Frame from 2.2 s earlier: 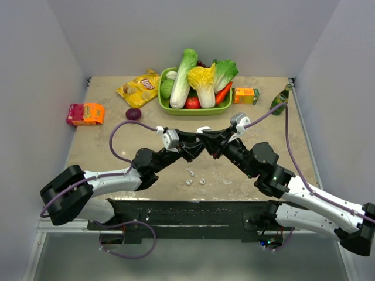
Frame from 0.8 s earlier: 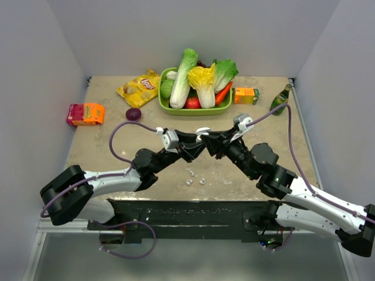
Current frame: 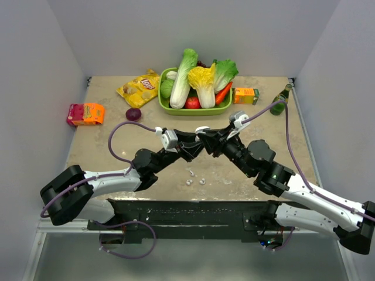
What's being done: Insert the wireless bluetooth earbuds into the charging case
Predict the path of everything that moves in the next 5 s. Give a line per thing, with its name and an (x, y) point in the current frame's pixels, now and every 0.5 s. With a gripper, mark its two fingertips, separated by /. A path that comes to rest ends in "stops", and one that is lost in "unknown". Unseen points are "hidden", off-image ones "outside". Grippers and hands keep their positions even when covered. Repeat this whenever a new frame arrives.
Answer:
robot's right gripper: (198, 133)/(203, 130) (201, 131)/(209, 127) (205, 132)/(213, 129) (202, 136)/(210, 133) (203, 134)/(208, 132) (204, 133)/(207, 132) (201, 131)/(204, 130) (204, 131)/(206, 129) (201, 138)/(203, 136) (207, 135)/(209, 132) (204, 136)/(207, 134)

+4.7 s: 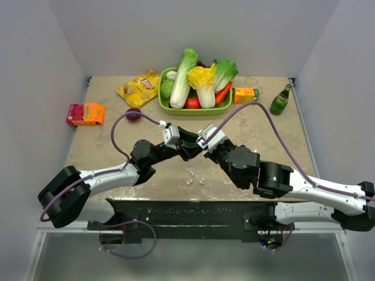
white open-lid charging case: hidden hidden hidden hidden hidden (204, 135) (203, 135) (202, 135) (200, 134) (199, 136) (198, 142)
first white earbud: hidden hidden hidden hidden hidden (200, 138) (199, 137) (199, 138) (197, 137) (196, 139) (195, 144)
robot's left gripper: (208, 137)/(210, 143) (208, 138)/(210, 144) (209, 138)/(211, 144) (209, 139)/(211, 145) (208, 138)/(210, 144) (208, 136)/(210, 142) (206, 135)/(209, 141) (206, 136)/(208, 142) (205, 135)/(207, 141) (203, 136)/(205, 143) (202, 144)/(204, 150)
robot's right gripper: (207, 135)/(209, 133) (204, 136)/(206, 134) (204, 138)/(206, 135) (201, 140)/(205, 136) (201, 142)/(210, 133) (204, 135)/(222, 124) (202, 138)/(221, 127) (200, 137)/(219, 125) (201, 135)/(220, 125) (205, 137)/(223, 127) (199, 139)/(216, 128)

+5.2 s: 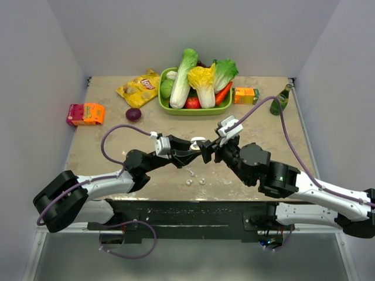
white open-lid charging case: (198, 143) (198, 143) (197, 143) (197, 143) (196, 143) (182, 145) (162, 146) (153, 146) (155, 147) stops
first white earbud: (195, 145) (194, 145) (194, 145) (194, 146) (193, 146) (180, 148) (161, 150) (152, 151) (154, 151) stops
robot's left gripper: (202, 144)/(204, 150) (201, 144)/(203, 150) (201, 144)/(203, 150) (202, 144)/(203, 151) (201, 144)/(203, 151) (194, 141)/(197, 147) (165, 146)/(169, 151) (158, 145)/(162, 150) (161, 145)/(165, 151) stops
robot's right gripper: (197, 140)/(214, 129) (195, 143)/(211, 132) (200, 138)/(217, 128) (197, 139)/(213, 129) (197, 141)/(213, 131) (210, 138)/(227, 130) (196, 166)/(205, 161) (190, 174)/(191, 173) (193, 173)/(193, 173) (191, 173)/(192, 172) (191, 176)/(192, 176)

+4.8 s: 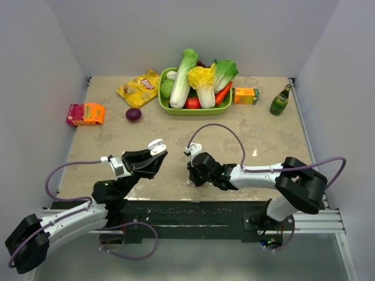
robot's right gripper: (190, 178)/(190, 178) (197, 171)/(197, 171) (196, 169)/(197, 169) (197, 172)/(197, 172) (193, 168)/(193, 168) (190, 165)/(202, 161) (185, 165)/(197, 163) (184, 167)/(194, 164) (184, 170)/(195, 166) (184, 170)/(192, 168) (188, 171)/(193, 170)

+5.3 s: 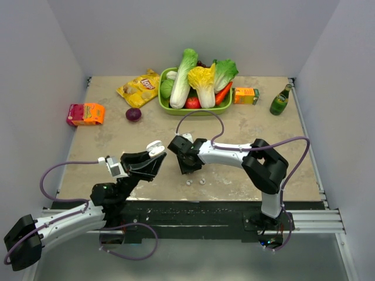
white open-lid charging case: (155, 149) (156, 149) (156, 149) (156, 149) (157, 149) (157, 149) (162, 147) (178, 146) (192, 141) (198, 137) (199, 134)
first white earbud: (154, 153) (154, 152) (154, 152) (154, 152) (155, 152) (156, 152) (160, 151) (176, 149) (190, 145) (194, 140) (195, 137)
second white earbud: hidden hidden (189, 171) (190, 171) (190, 171) (190, 171) hidden hidden (206, 132) (209, 132) (210, 132)
robot's left gripper: (162, 147)/(165, 152) (162, 147)/(166, 152) (163, 147)/(166, 152) (162, 147)/(166, 152) (163, 148)/(167, 152) (163, 148)/(167, 152) (166, 147)/(170, 151) (179, 144)/(183, 149) (196, 141)/(200, 147) (201, 138)/(204, 143) (203, 135)/(206, 141)
robot's right gripper: (186, 172)/(193, 170) (186, 171)/(193, 169) (186, 170)/(194, 168) (187, 169)/(193, 167) (189, 168)/(192, 167) (190, 168)/(192, 167) (192, 146)/(195, 146) (201, 128)/(204, 127) (204, 131)/(206, 129) (208, 132)/(210, 130) (209, 131)/(211, 129)

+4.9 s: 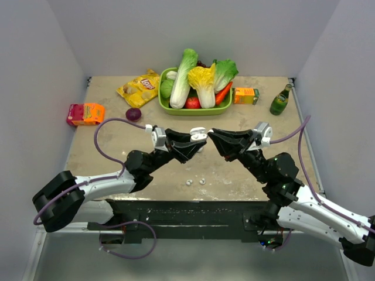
robot's right gripper: (209, 131)/(211, 129) (205, 131)/(207, 129) (210, 131)/(212, 128) (208, 134)/(210, 132) (206, 136)/(208, 134) (205, 137)/(209, 133) (203, 139)/(216, 126) (214, 128)/(230, 120) (215, 127)/(227, 123) (210, 132)/(223, 127) (209, 134)/(220, 129)

